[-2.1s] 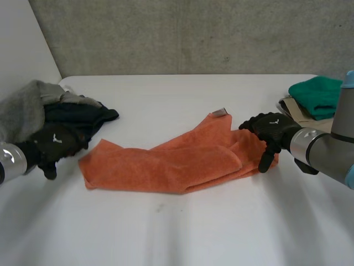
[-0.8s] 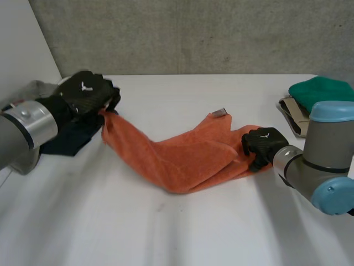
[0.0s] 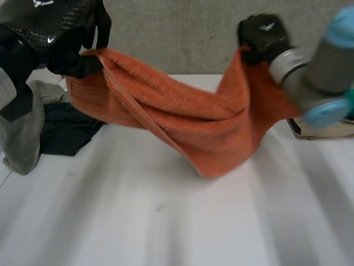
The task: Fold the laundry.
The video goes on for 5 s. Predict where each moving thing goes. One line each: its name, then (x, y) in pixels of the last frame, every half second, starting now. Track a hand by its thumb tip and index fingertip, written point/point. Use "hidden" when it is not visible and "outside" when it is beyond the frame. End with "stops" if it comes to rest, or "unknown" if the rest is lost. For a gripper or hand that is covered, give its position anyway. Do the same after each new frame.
orange towel: (185, 112) (154, 128) (158, 135) (172, 141) (186, 139) (198, 137) (198, 135) (198, 135) (200, 125) (213, 108) (231, 92)
left robot hand: (98, 65)/(101, 49) (117, 63)/(120, 49) (117, 82)/(119, 70) (118, 113)/(121, 102) (125, 132)/(130, 121) (129, 146)/(135, 134) (123, 137)/(128, 126) (119, 142)/(122, 133) (114, 116)/(119, 106) (118, 103)/(126, 81) (128, 122)/(138, 82)
right robot hand: (246, 59)/(241, 47) (219, 151)/(212, 105) (249, 164)/(245, 138) (263, 152)/(253, 134) (265, 158)/(247, 132) (268, 165)/(246, 134) (276, 180)/(266, 151) (291, 166)/(287, 155) (309, 123)/(303, 110) (305, 85)/(297, 72) (288, 62)/(281, 50)

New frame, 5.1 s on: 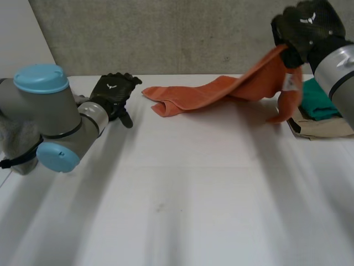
orange towel: (235, 89) (228, 100) (223, 114) (192, 110) (194, 74) (189, 129) (187, 131) stops
left robot hand: (129, 126)/(141, 83) (152, 126)/(163, 89) (123, 105)/(127, 92) (110, 74)/(115, 60) (96, 69)/(102, 47) (102, 148)/(117, 112) (97, 145)/(120, 117) (117, 149)/(142, 127) (119, 144)/(138, 129) (118, 147)/(139, 127) (112, 144)/(124, 136)
right robot hand: (285, 58)/(278, 45) (277, 18)/(270, 6) (304, 36)/(299, 22) (282, 76)/(277, 61) (292, 57)/(288, 41) (288, 150)/(283, 139) (284, 155)/(277, 143) (285, 157)/(279, 146) (286, 156)/(280, 146) (286, 156)/(280, 146) (290, 156)/(284, 145)

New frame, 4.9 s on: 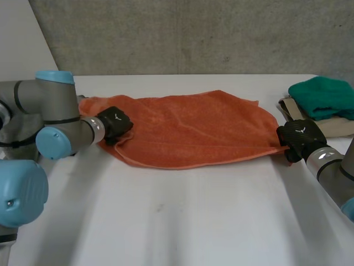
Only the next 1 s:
orange towel: (187, 130) (192, 143) (196, 156)
left robot hand: (114, 142)/(126, 134) (104, 152)/(114, 141) (94, 161)/(101, 148)
right robot hand: (288, 155)/(283, 145) (299, 159)/(289, 147) (311, 163)/(295, 149)

